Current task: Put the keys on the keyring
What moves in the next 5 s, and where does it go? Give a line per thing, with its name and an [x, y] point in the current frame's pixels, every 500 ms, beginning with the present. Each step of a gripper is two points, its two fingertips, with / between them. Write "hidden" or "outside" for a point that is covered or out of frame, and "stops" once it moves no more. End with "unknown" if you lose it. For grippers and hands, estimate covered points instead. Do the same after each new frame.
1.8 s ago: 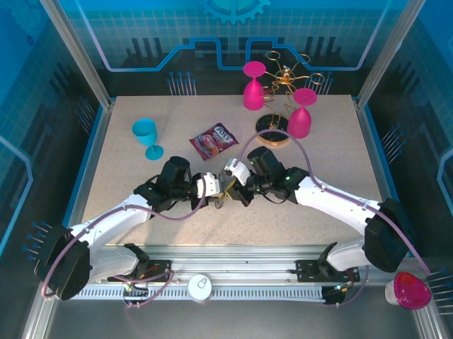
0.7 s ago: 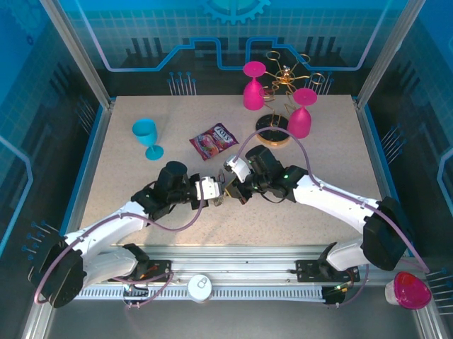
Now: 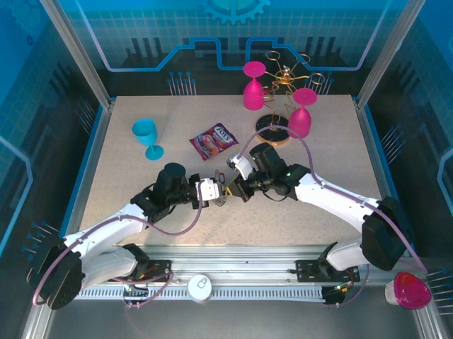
metal keyring with tagged keys: [220, 189] [220, 190] [222, 193] [226, 197] [228, 198] [228, 200] stops
robot's right gripper: [229, 188]/[229, 188] [229, 187]/[229, 187] [233, 184]/[238, 179] [239, 188]/[241, 180] [233, 193]/[234, 186] [230, 193]/[230, 186] [229, 190]/[229, 189] [227, 187]/[227, 187] [231, 190]/[231, 181] [233, 193]/[234, 185] [229, 194]/[229, 191]

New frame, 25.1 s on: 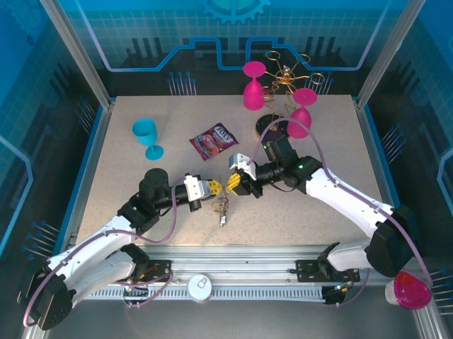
metal keyring with tagged keys: [223, 201] [219, 200] [222, 201] [224, 200] [224, 199] [224, 200] [224, 200] [223, 200] [228, 196] [224, 188] [202, 184]
robot's left gripper: [222, 187]/[222, 187] [222, 188]/[222, 188] [223, 188]/[223, 188] [223, 185]/[223, 186] [223, 187]/[223, 187] [223, 187]/[223, 187] [223, 187]/[223, 187] [222, 187]/[222, 188] [222, 179]/[224, 190] [194, 165]/[212, 187] [131, 164]/[158, 161]
robot's right gripper: [228, 189]/[228, 186] [227, 188]/[227, 188] [228, 190]/[228, 182] [233, 195]/[234, 184] [233, 197]/[234, 186] [225, 193]/[226, 186] [227, 188]/[227, 188] [230, 185]/[230, 184] [231, 178]/[231, 178] [227, 170]/[227, 169] [185, 165]/[185, 164]

